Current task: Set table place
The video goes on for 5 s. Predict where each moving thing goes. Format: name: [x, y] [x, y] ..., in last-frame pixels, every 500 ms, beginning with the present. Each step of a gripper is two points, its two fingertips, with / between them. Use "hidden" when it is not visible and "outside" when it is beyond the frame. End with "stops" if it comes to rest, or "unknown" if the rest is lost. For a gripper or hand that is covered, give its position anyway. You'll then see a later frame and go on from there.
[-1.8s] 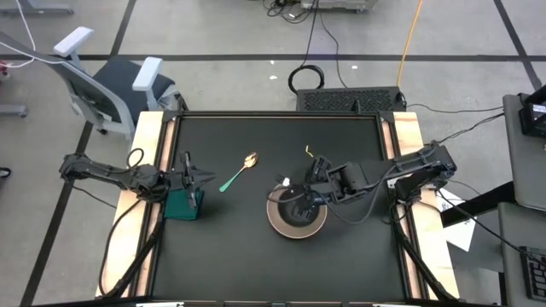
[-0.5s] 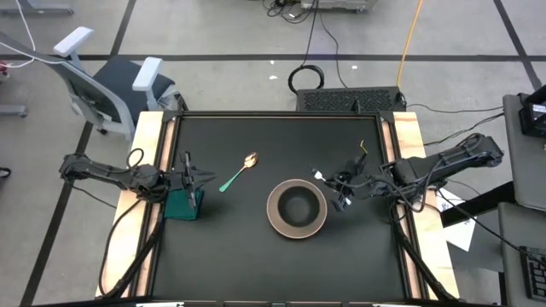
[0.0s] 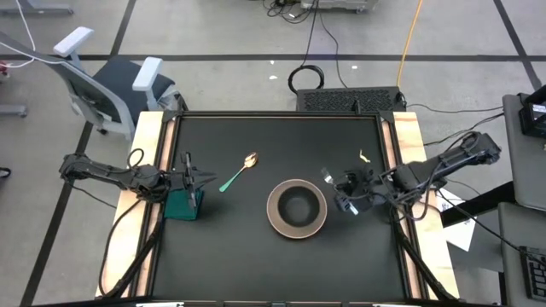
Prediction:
silver fork with white handle: [340, 193] [348, 203] [347, 207] [342, 207] stops
right gripper: [338, 194]/[341, 190] [346, 203]/[349, 201] [345, 207]/[349, 205] [340, 207]/[344, 206] stops

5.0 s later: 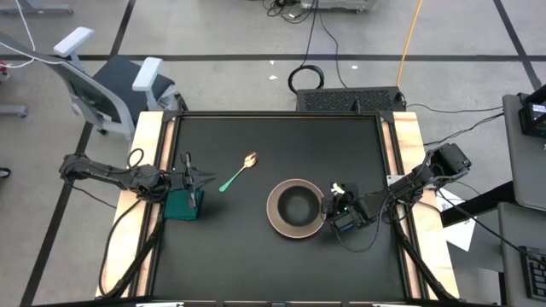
right gripper: [337, 207]/[340, 206] [336, 207]/[341, 206] [334, 208]/[343, 205] [334, 207]/[344, 204] [333, 206]/[343, 203] [332, 205]/[343, 201] [329, 192]/[333, 186] [325, 180]/[325, 177] [324, 180]/[325, 177] [326, 184]/[327, 182] [322, 188]/[323, 185]

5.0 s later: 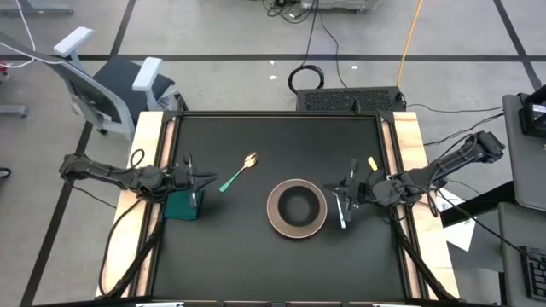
left gripper: [218, 177]/[218, 174] [224, 175]/[223, 172] [230, 175]/[229, 171] [239, 181]/[236, 175] [237, 179]/[232, 172] [235, 178]/[227, 170] [237, 179]/[226, 169] stops

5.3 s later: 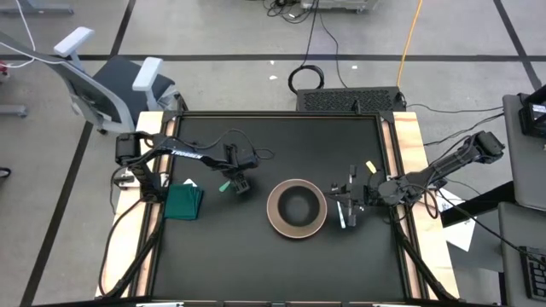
gold spoon with green handle: [239, 172] [239, 172] [240, 174] [239, 170] [248, 171] [257, 178] [264, 182] [274, 187] [282, 195] stops
left gripper: [240, 181]/[229, 172] [238, 180]/[231, 173] [237, 179]/[234, 174] [234, 174]/[232, 170] [242, 175]/[241, 171] [251, 180]/[250, 177] [258, 185]/[257, 181] [267, 189]/[267, 185] [274, 196]/[275, 193] stops
right gripper: [321, 194]/[321, 191] [321, 194]/[321, 191] [321, 194]/[321, 191] [321, 194]/[321, 191] [321, 194]/[321, 191] [321, 194]/[321, 191] [322, 192]/[322, 190] [323, 191]/[323, 188] [331, 186]/[331, 184] [335, 184]/[335, 181] [335, 183]/[335, 181]

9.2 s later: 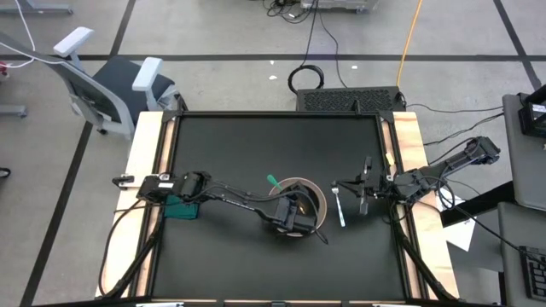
left gripper: [281, 194]/[285, 189] [279, 195]/[286, 190] [278, 197]/[287, 190] [277, 198]/[288, 191] [276, 200]/[288, 193] [272, 198]/[284, 191] [268, 198]/[279, 190] [259, 198]/[268, 187] [250, 192]/[254, 177] [244, 180]/[247, 165] [237, 168]/[239, 153]

